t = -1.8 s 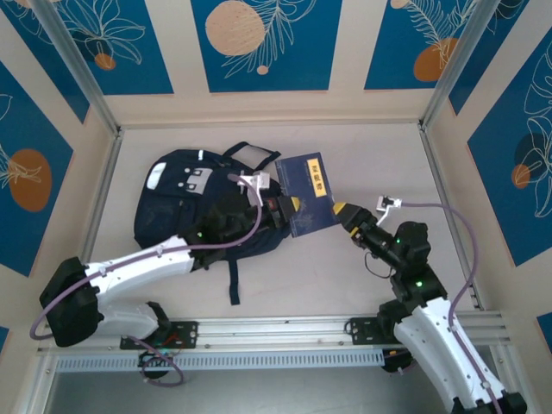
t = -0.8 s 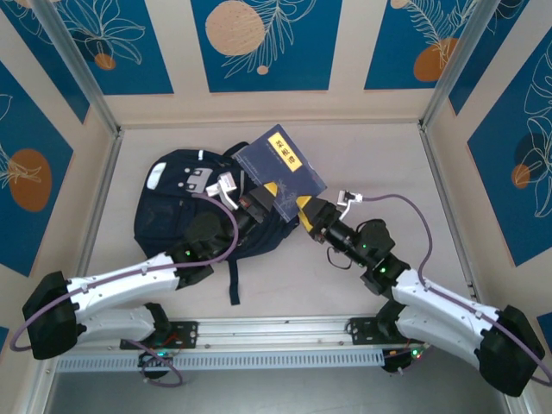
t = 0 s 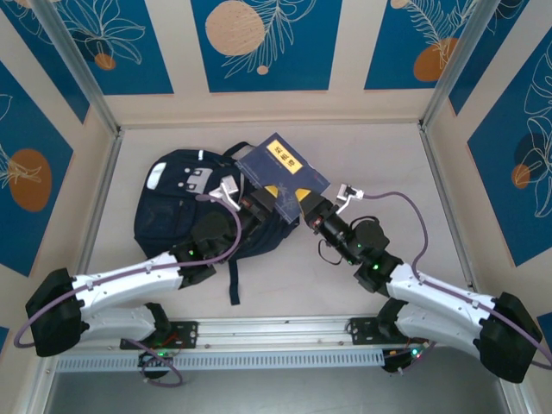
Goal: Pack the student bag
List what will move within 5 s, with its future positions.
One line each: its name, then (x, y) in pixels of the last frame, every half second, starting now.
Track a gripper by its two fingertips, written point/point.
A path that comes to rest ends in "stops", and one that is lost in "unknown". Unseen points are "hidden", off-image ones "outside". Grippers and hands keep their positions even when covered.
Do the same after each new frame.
navy backpack: (215, 205) (215, 205) (215, 205) (225, 208) (242, 212) (254, 216) (258, 216) (260, 215) (262, 213) (264, 211) (272, 211)
blue book with yellow label: (283, 178) (319, 215) (328, 225) (334, 227) (340, 223) (325, 223) (304, 223) hidden hidden hidden hidden
robot's left gripper: (274, 190)/(274, 188) (242, 185)/(273, 179) (230, 202)/(261, 207) (251, 206)/(251, 207) (273, 208)/(273, 208) (255, 183)/(255, 183) (257, 183)/(257, 183) (262, 182)/(262, 182) (271, 176)/(271, 176) (278, 173)/(278, 173) (307, 201)/(307, 201)
robot's right gripper: (299, 190)/(299, 191) (329, 222)/(330, 223) (338, 231)/(340, 233) (341, 235)/(343, 236) (351, 228)/(353, 229) (340, 233)/(341, 234) (314, 230)/(315, 231) (287, 211)/(288, 213) (254, 189)/(258, 194) (291, 206)/(302, 214) (350, 236)/(352, 237)

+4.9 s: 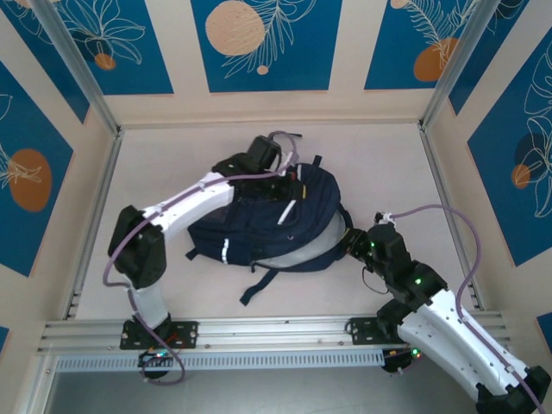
navy backpack: (270, 212) (278, 208) (280, 207) (282, 207) (283, 207) (283, 207) (283, 206) (282, 206) (282, 205) (281, 204) (278, 202)
robot's left gripper: (302, 194)/(302, 194) (320, 189)/(327, 187) (274, 177)/(287, 174) (247, 207)/(260, 203) (222, 236)/(239, 225) (218, 240)/(230, 228) (216, 235)/(223, 229) (216, 236)/(223, 230) (215, 234)/(220, 228) (212, 232)/(218, 227) (199, 224)/(206, 216)
robot's right gripper: (347, 233)/(349, 234) (339, 230)/(341, 231) (281, 268)/(288, 264) (278, 270)/(283, 265) (275, 266)/(276, 266) (277, 263)/(277, 263) (286, 266)/(286, 266) (274, 268)/(281, 261) (273, 262)/(273, 262) (289, 263)/(289, 263) (300, 260)/(300, 260)

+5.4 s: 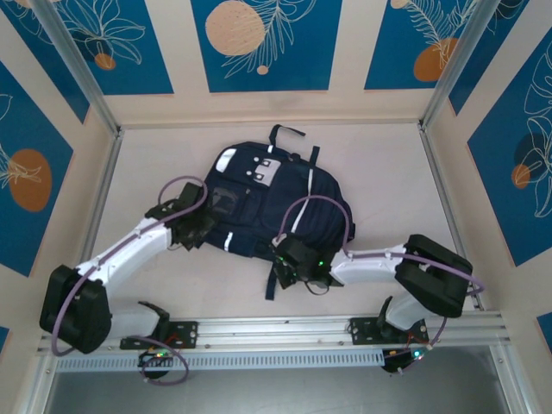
navy backpack: (276, 204) (272, 203) (267, 198) (269, 195) (269, 195) (269, 195) (268, 193) (266, 192) (264, 191) stops
robot's left gripper: (195, 237)/(211, 221) (214, 248)/(226, 237) (216, 238)/(223, 232) (202, 228)/(211, 219) (225, 242)/(238, 232) (238, 226)/(249, 217) (246, 217)/(246, 217) (226, 208)/(226, 208) (211, 222)/(226, 210) (242, 243)/(253, 234) (241, 245)/(251, 237)
robot's right gripper: (280, 269)/(280, 269) (258, 264)/(259, 264) (273, 263)/(273, 263) (289, 262)/(289, 262) (285, 262)/(285, 262) (284, 261)/(284, 261) (286, 262)/(286, 262) (292, 257)/(292, 257) (278, 257)/(278, 257) stops

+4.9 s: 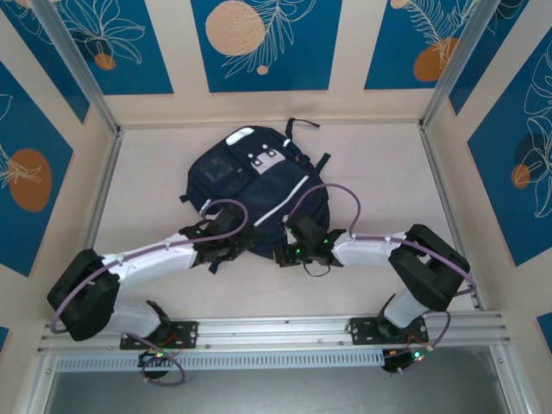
navy backpack: (260, 191) (260, 191) (260, 191) (255, 191) (249, 192) (243, 192) (239, 192) (238, 192) (233, 193) (226, 194) (219, 195)
robot's left gripper: (243, 246)/(254, 237) (238, 250)/(248, 242) (243, 248)/(253, 241) (243, 241)/(243, 241) (205, 231)/(208, 228) (200, 248)/(216, 235) (212, 247)/(228, 235) (216, 240)/(216, 240) (194, 237)/(194, 237) (171, 242)/(187, 228) (192, 250)/(209, 236)
robot's right gripper: (277, 256)/(278, 256) (277, 256)/(278, 256) (277, 256)/(277, 256) (281, 254)/(281, 254) (288, 251)/(288, 251) (255, 255)/(256, 255) (250, 257)/(250, 257) (252, 257)/(252, 257) (261, 246)/(261, 246) (240, 258)/(240, 258) (230, 258)/(230, 258)

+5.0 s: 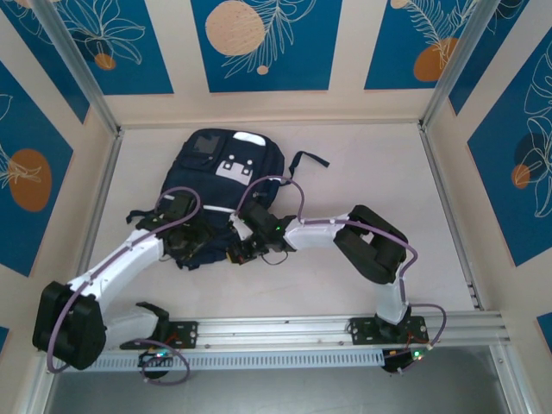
navy backpack: (219, 195) (219, 195) (219, 193) (219, 193) (225, 192) (234, 192) (246, 196) (263, 206) (273, 211) stops
robot's left gripper: (192, 250)/(209, 236) (200, 241)/(200, 241) (194, 237)/(194, 237) (193, 235)/(193, 235) (206, 235)/(206, 235) (229, 241)/(229, 241) (276, 236)/(276, 236) (284, 259)/(291, 262) (243, 202)/(275, 215) (166, 188)/(199, 193) (165, 202)/(194, 205)
robot's right gripper: (230, 258)/(230, 258) (236, 254)/(236, 254) (256, 234)/(256, 234) (269, 215)/(269, 215) (280, 207)/(280, 207) (299, 197)/(312, 201) (325, 190)/(339, 195) (340, 195)/(354, 201) (337, 184)/(365, 189) (338, 194)/(367, 190) (351, 204)/(379, 202)

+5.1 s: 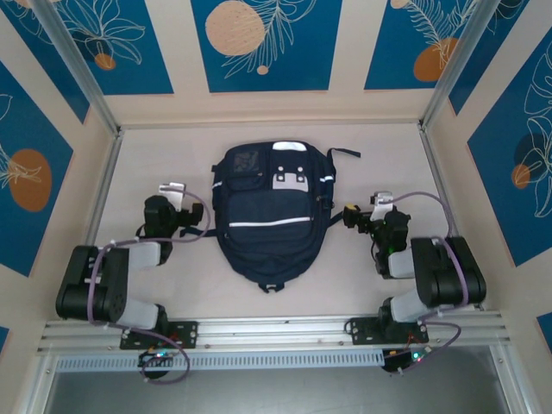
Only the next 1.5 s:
robot's right gripper: (350, 204)/(378, 202) (349, 187)/(376, 186) stops

